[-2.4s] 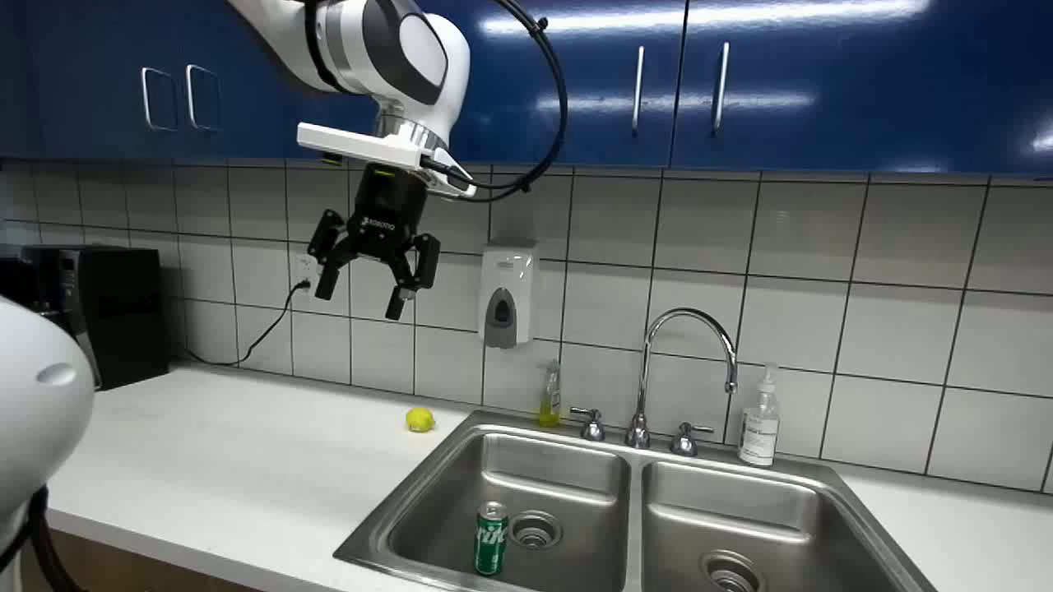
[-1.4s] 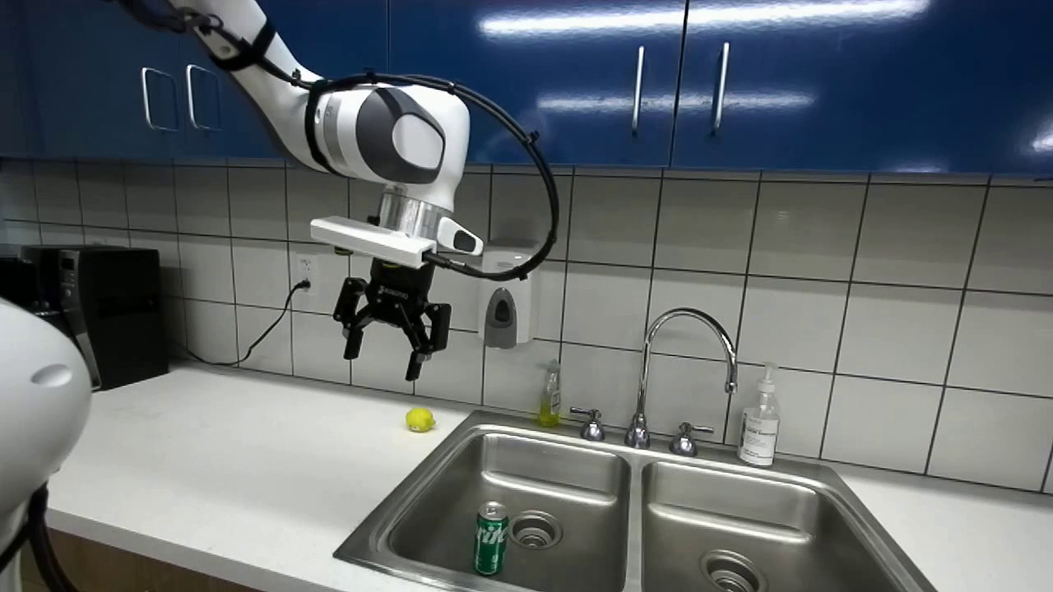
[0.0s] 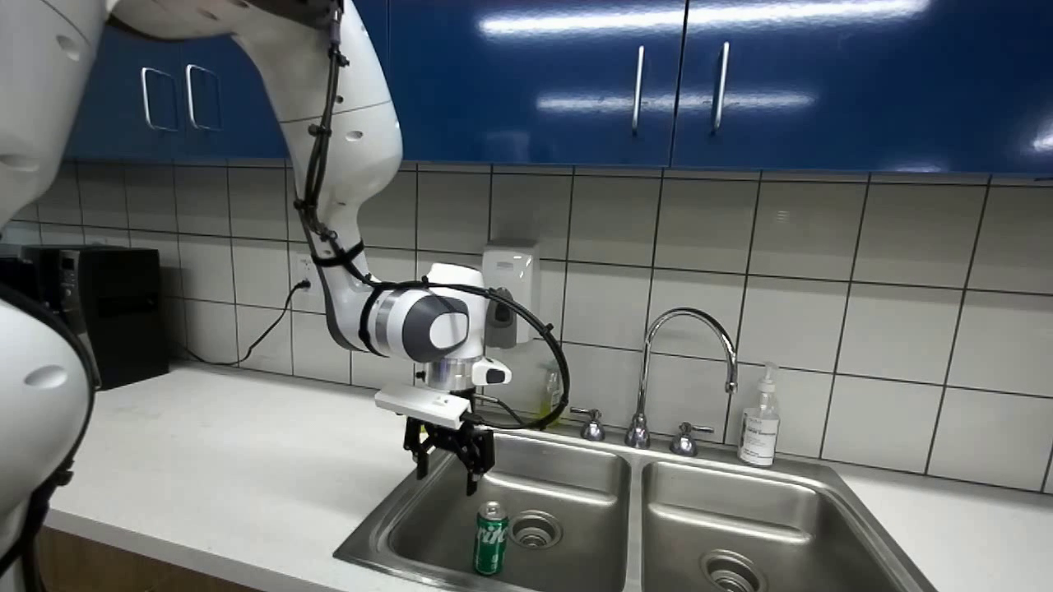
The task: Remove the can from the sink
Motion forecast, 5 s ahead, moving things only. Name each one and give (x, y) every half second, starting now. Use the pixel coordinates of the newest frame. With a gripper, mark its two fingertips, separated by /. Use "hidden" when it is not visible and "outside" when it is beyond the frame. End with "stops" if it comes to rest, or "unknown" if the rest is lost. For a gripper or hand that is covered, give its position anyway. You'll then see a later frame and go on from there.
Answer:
green soda can: (490, 539) (490, 539) (490, 539) (490, 539) (490, 539) (492, 540) (495, 540) (491, 524) (481, 478) (448, 462) (415, 445)
gripper: (470, 492)/(423, 479) (488, 511)/(444, 497) (504, 518)/(462, 505) (516, 527)/(475, 513) (520, 532)/(479, 519) (516, 539)/(483, 528) (512, 541)/(485, 531) (507, 525)/(480, 515) (502, 477)/(475, 469) (488, 455)/(457, 449) (450, 436)/(416, 431)

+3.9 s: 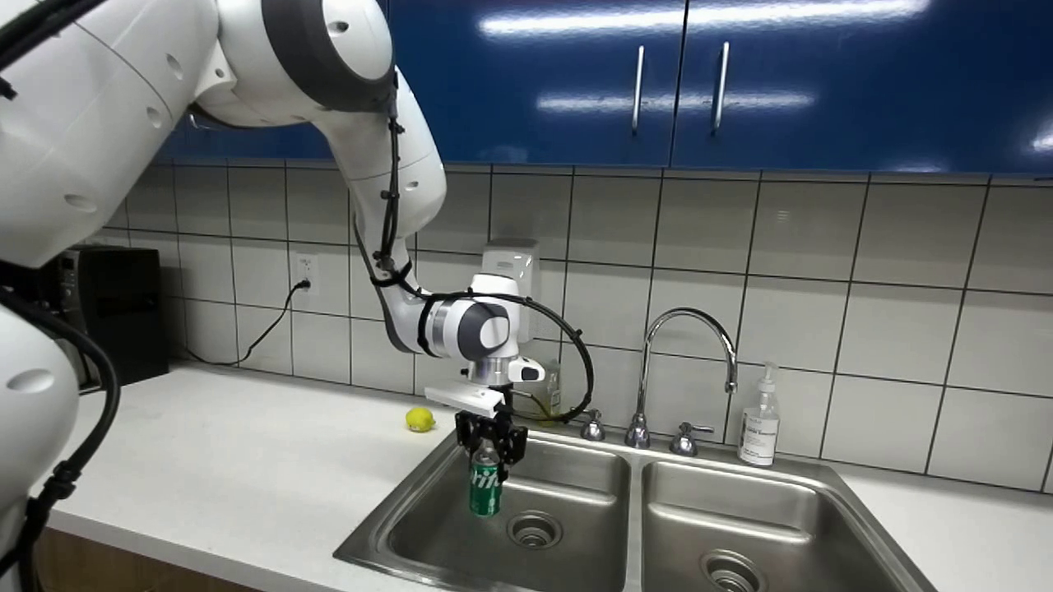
green soda can: (485, 480) (452, 464) (420, 447) (382, 434) (324, 434) (281, 440) (275, 458) (281, 461) stops
gripper: (503, 482)/(475, 474) (491, 457)/(461, 451) (456, 438)/(423, 433) (404, 429)/(368, 426) (347, 428)/(309, 426) (305, 432)/(265, 430) (298, 452)/(260, 449) (303, 456)/(266, 455) (313, 453)/(266, 452) (321, 450)/(267, 448) (320, 443)/(266, 441)

